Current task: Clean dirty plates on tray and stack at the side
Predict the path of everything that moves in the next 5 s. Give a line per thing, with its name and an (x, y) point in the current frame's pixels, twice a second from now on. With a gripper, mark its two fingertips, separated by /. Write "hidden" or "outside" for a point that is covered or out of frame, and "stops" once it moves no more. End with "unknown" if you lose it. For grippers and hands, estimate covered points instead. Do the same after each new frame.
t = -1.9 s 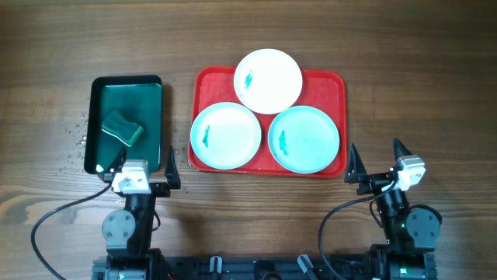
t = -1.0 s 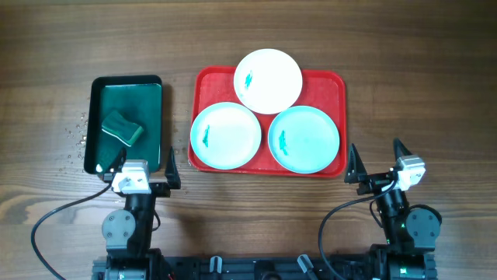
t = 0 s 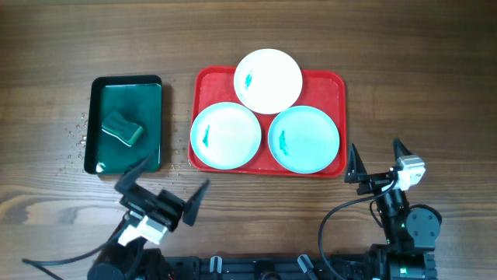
green sponge: (122, 128) (122, 128) (122, 128) (122, 128) (123, 129) (124, 127) (125, 124) (126, 124) (126, 124) (107, 97) (107, 100)
robot's left gripper: (157, 148)/(204, 176) (132, 75)/(177, 85) (101, 110)/(130, 82) (102, 131)/(123, 102) (109, 134)/(126, 111) (112, 140)/(131, 113) (139, 130)/(139, 130) (114, 135)/(135, 109) (127, 125)/(127, 125) (103, 89)/(103, 89) (104, 98)/(104, 98)

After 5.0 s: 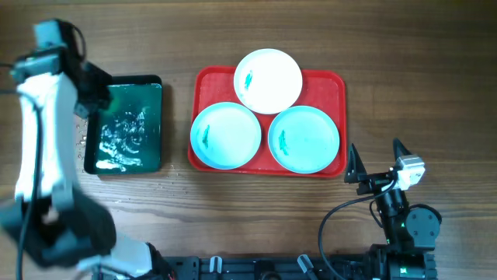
green sponge: (107, 100) (200, 119) (228, 135) stops
robot's left gripper: (104, 98)/(104, 98) (204, 112)/(204, 112) (217, 135)/(245, 128) (141, 98)/(175, 76) (131, 103)/(163, 79) (131, 104)/(164, 80) stops
robot's right gripper: (352, 145)/(393, 139) (352, 145)/(393, 139) (352, 145)/(393, 139) (359, 140)/(401, 136) (385, 153)/(430, 132) (349, 74)/(381, 52) (272, 80)/(305, 78) (248, 98)/(275, 92) (251, 113)/(265, 107) (242, 115)/(269, 103) (242, 115)/(269, 103)

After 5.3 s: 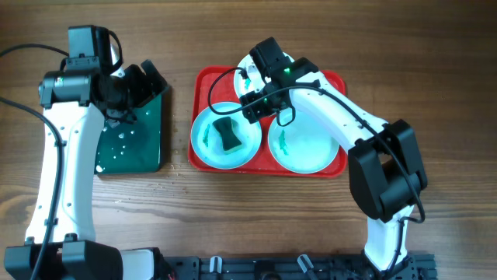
robot's right gripper: (245, 114)/(265, 105) (246, 114)/(265, 106) (246, 117)/(268, 107) (246, 116)/(267, 107) (247, 116)/(267, 107) (247, 116)/(267, 107) (247, 116)/(267, 107) (247, 116)/(267, 107) (251, 121)/(267, 113) (250, 122)/(264, 115) (258, 122)/(259, 122)

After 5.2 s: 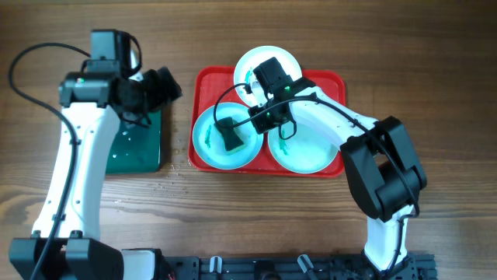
green sponge: (230, 135) (230, 135) (230, 135) (230, 135) (230, 135) (230, 135) (227, 136) (214, 137) (209, 138) (225, 136) (206, 138)
robot's left gripper: (148, 109)/(179, 90) (189, 114)/(201, 107) (206, 126)/(217, 119) (223, 133)/(235, 127) (224, 137)/(235, 132) (223, 136)/(231, 132) (226, 135)/(226, 135) (204, 133)/(204, 133) (201, 127)/(201, 127) (227, 131)/(227, 131) (197, 132)/(198, 132)

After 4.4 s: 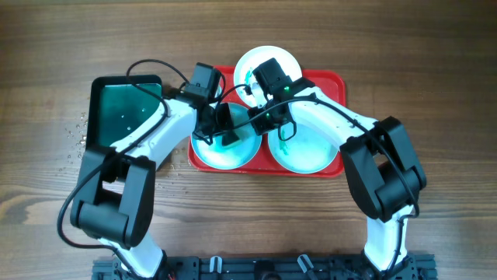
green sponge: (228, 135) (210, 138) (174, 115) (142, 105) (134, 109) stops
light blue plate: (227, 135) (227, 135) (224, 134) (235, 118) (239, 104) (238, 95) (240, 94) (291, 85) (375, 63) (384, 77) (389, 84)
robot's left gripper: (226, 129)/(227, 129) (202, 132)/(202, 132) (181, 103)/(181, 103) (127, 109)/(128, 109) stops
robot's right gripper: (258, 124)/(258, 124) (258, 124)/(258, 124) (253, 120)/(253, 120) (259, 98)/(260, 98) (252, 85)/(252, 85) (245, 77)/(245, 77) (241, 78)/(242, 78) (321, 64)/(321, 64) (432, 83)/(432, 83) (399, 80)/(417, 98) (305, 49)/(332, 55)

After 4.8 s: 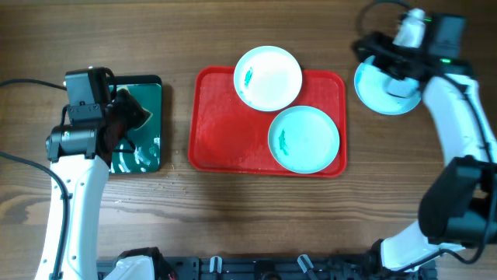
green sponge: (134, 109) (138, 108) (141, 107) (144, 106) (191, 103) (210, 115) (219, 127) (218, 129) (217, 128) (219, 129) (174, 115)
white plate: (268, 79) (259, 86) (251, 94) (242, 102) (227, 128) (228, 128) (232, 128) (234, 128) (235, 127) (236, 127) (240, 114)
robot's left gripper: (127, 108)/(128, 108) (128, 109)/(128, 109) (128, 109)/(128, 109) (138, 106)/(138, 106) (185, 103)/(185, 103) (212, 115)/(212, 115) (225, 121)/(225, 121) (203, 126)/(204, 126) (222, 114)/(222, 114) (215, 128)/(216, 128) (173, 96)/(173, 96)
robot's right gripper: (350, 45)/(374, 57) (298, 70)/(315, 75) (299, 82)/(300, 83) (274, 100)/(275, 100) (257, 118)/(257, 118) (259, 119)/(260, 119) (264, 116)/(264, 116) (265, 117)/(265, 117) (267, 116)/(267, 116) (267, 116)/(267, 116) (267, 112)/(267, 111)

